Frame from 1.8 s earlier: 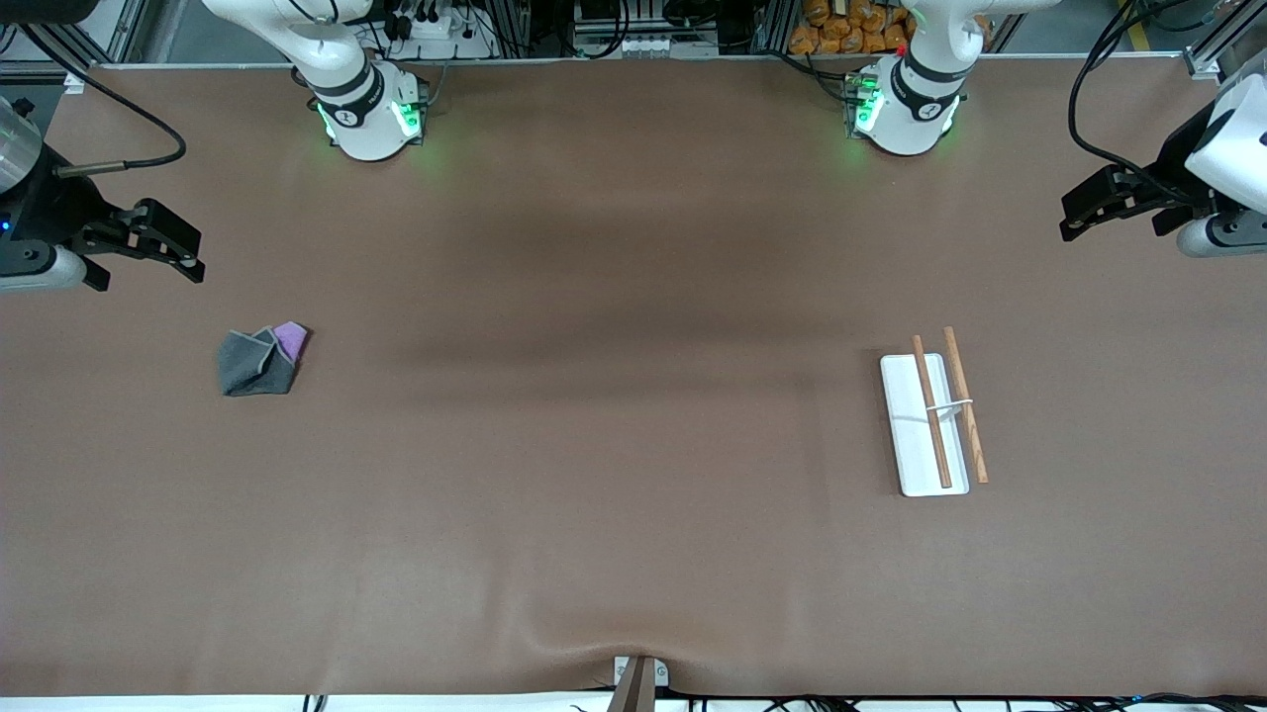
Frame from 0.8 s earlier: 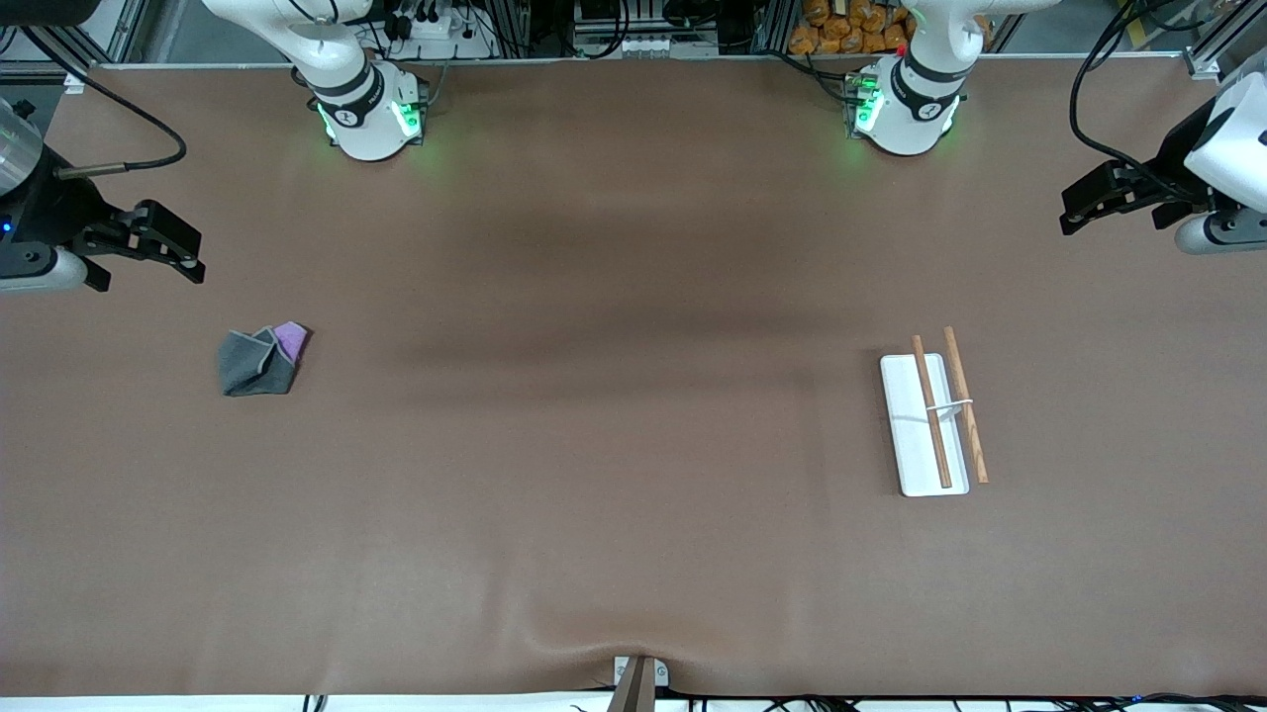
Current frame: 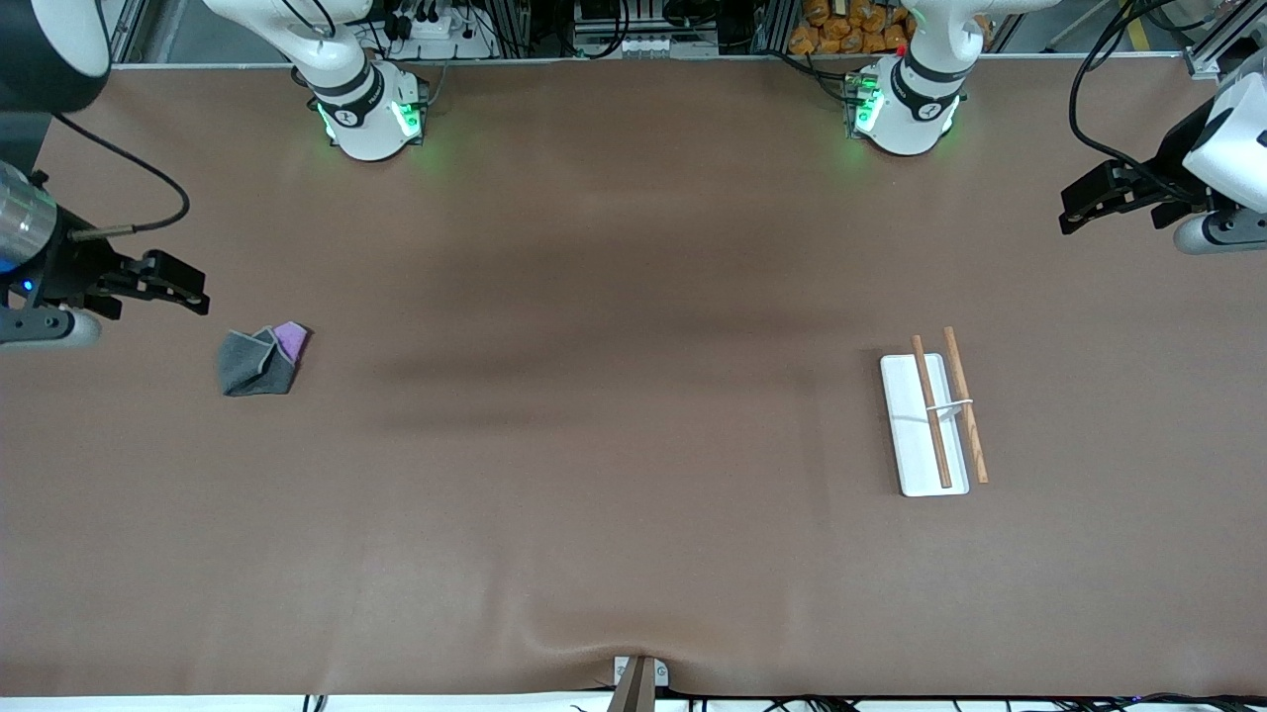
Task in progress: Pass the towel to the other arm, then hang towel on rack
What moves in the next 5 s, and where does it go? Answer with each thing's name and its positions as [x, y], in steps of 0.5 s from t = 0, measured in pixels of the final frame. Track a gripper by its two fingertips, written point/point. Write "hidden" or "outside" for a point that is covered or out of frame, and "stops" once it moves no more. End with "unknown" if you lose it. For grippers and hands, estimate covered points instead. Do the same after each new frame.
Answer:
robot's left gripper: [1066, 227]/[1151, 221] [1065, 227]/[1150, 221] [1060, 232]/[1143, 226] [1055, 236]/[1138, 230] [1053, 238]/[1135, 233] [1046, 245]/[1127, 239] stops
robot's right gripper: [123, 312]/[204, 308] [137, 347]/[208, 348] [134, 350]/[202, 351] [143, 340]/[204, 343] [144, 349]/[203, 349] [168, 364]/[222, 366] [174, 371]/[221, 376] [198, 375]/[236, 381] [216, 369]/[249, 375] [229, 363]/[260, 371] [245, 362]/[258, 366]

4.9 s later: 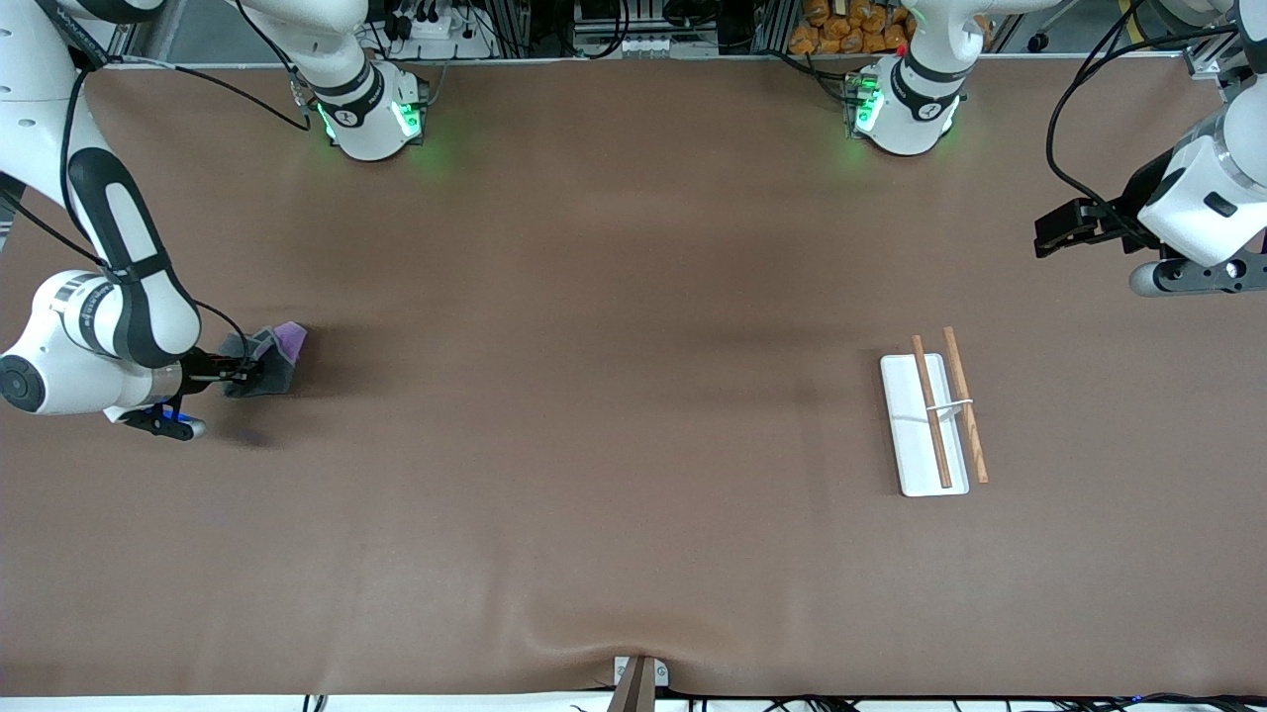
grey and purple towel: [263, 362] [266, 361] [278, 357] [299, 353] [353, 356] [432, 337] [551, 347] [635, 352] [721, 310] [734, 317] [732, 313]
robot's left gripper: [1041, 250]/[1121, 245] [1041, 250]/[1121, 245] [1041, 250]/[1121, 245] [1043, 249]/[1125, 244] [1048, 244]/[1131, 239] [1048, 234]/[1131, 229] [1032, 223]/[1116, 221] [1011, 222]/[1092, 220] [970, 247]/[1039, 233] [928, 262]/[985, 230] [883, 275]/[928, 230]
robot's right gripper: [244, 362]/[258, 366] [255, 362]/[256, 362] [249, 349]/[250, 349] [263, 327]/[264, 327] [320, 311]/[321, 312] [411, 294]/[412, 295] [542, 307]/[543, 308] [638, 321]/[638, 322] [735, 273]/[735, 274] [747, 270]/[747, 272] [757, 259]/[757, 261]

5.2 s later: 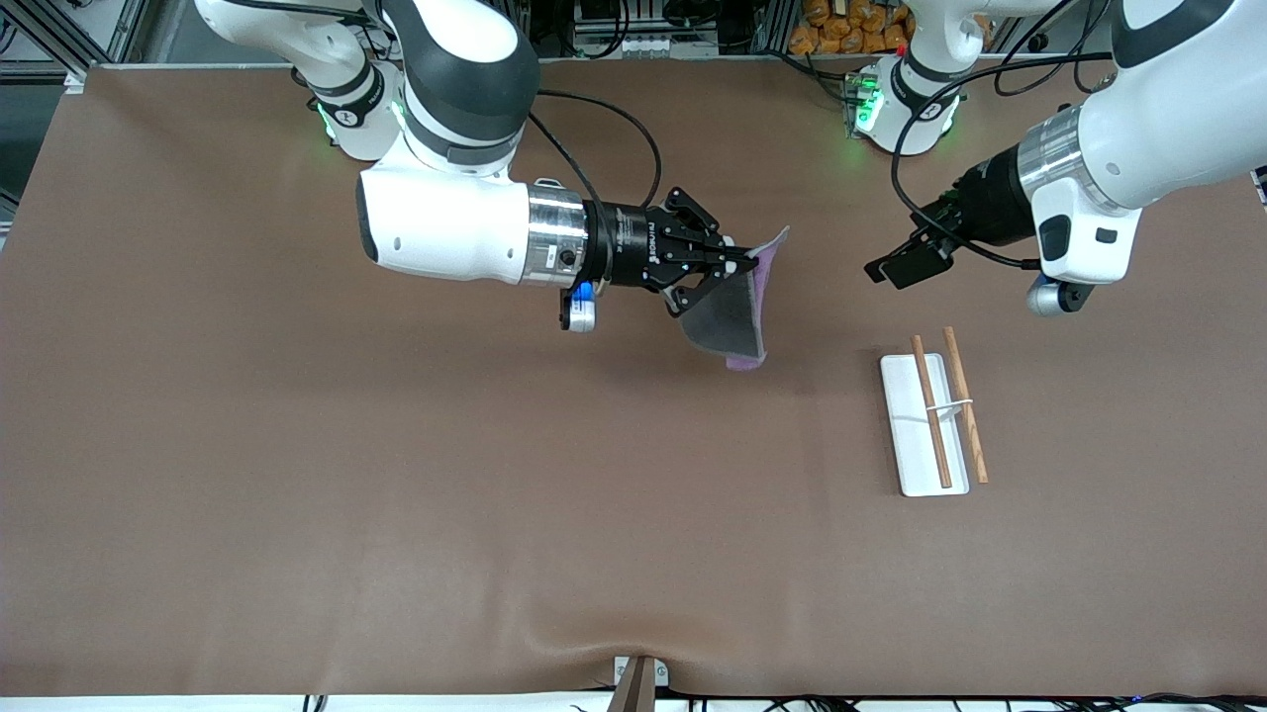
grey and purple towel: [732, 309] [734, 303] [731, 314] [730, 314] [729, 314] [726, 312] [733, 312] [769, 319] [809, 332] [852, 366] [871, 378]
robot's left gripper: [872, 272]/[912, 223] [838, 266]/[867, 206] [814, 277]/[824, 205] [779, 281]/[782, 211] [763, 264]/[765, 225] [759, 245]/[759, 243] [771, 252]/[771, 250] [798, 267]/[798, 266] [852, 290]/[852, 289] [880, 335]/[881, 334] [921, 357]/[921, 356]
robot's right gripper: [757, 259]/[757, 261] [757, 259]/[758, 260] [756, 261]/[756, 262] [754, 263]/[754, 265] [754, 263]/[754, 265] [754, 263]/[754, 264] [741, 252]/[744, 270] [677, 238]/[691, 311] [576, 269]/[591, 345] [484, 274]/[507, 345] [429, 280]/[462, 342]

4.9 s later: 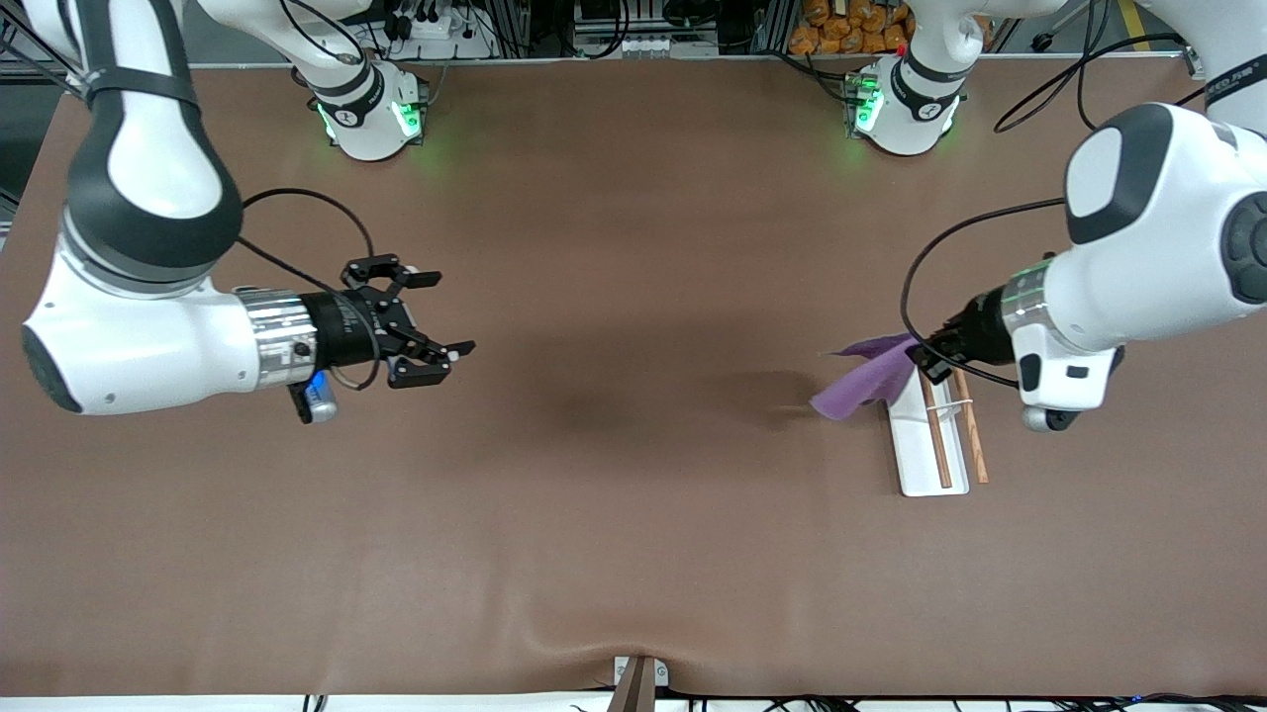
grey and purple towel: [869, 376] [886, 393] [917, 392] [932, 391] [948, 390] [961, 390] [962, 391] [962, 392] [949, 393] [934, 396] [934, 396]
robot's left gripper: [914, 355]/[915, 354] [933, 364]/[934, 364] [968, 367]/[969, 366] [997, 370]/[998, 370] [1037, 371]/[1038, 371] [1063, 372]/[1064, 371] [1065, 375]/[1066, 375] [1074, 378]/[1077, 377] [1063, 388]/[1103, 370] [1099, 383]/[1158, 364] [1134, 327]/[1204, 315]
robot's right gripper: [439, 280]/[470, 342] [327, 290]/[367, 336] [248, 325]/[302, 342] [157, 356]/[218, 354] [59, 321]/[143, 317] [94, 307]/[173, 302] [69, 301]/[152, 297] [72, 293]/[154, 289] [64, 286]/[149, 282] [52, 285]/[140, 280] [48, 283]/[136, 278]

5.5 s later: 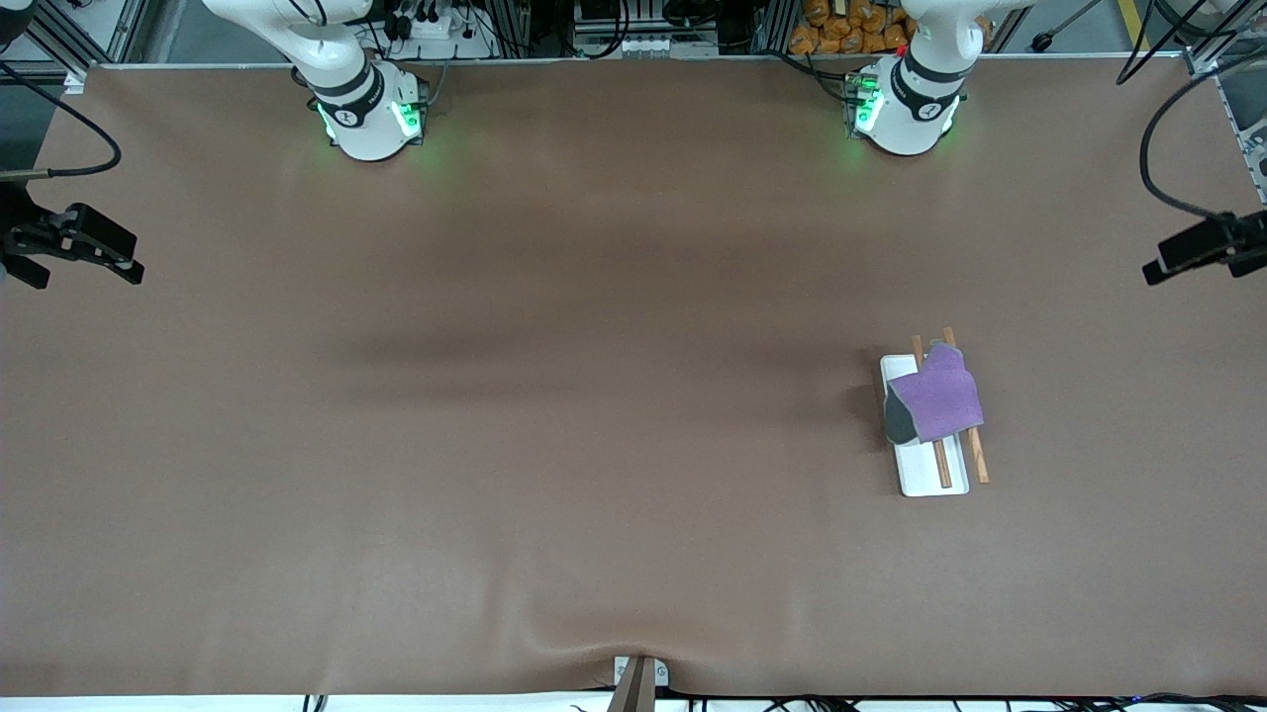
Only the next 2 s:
robot's left gripper: [1150, 279]/[1227, 271] [1105, 257]/[1185, 259] [1066, 251]/[1147, 257] [1061, 238]/[1142, 243] [1078, 231]/[1163, 230]

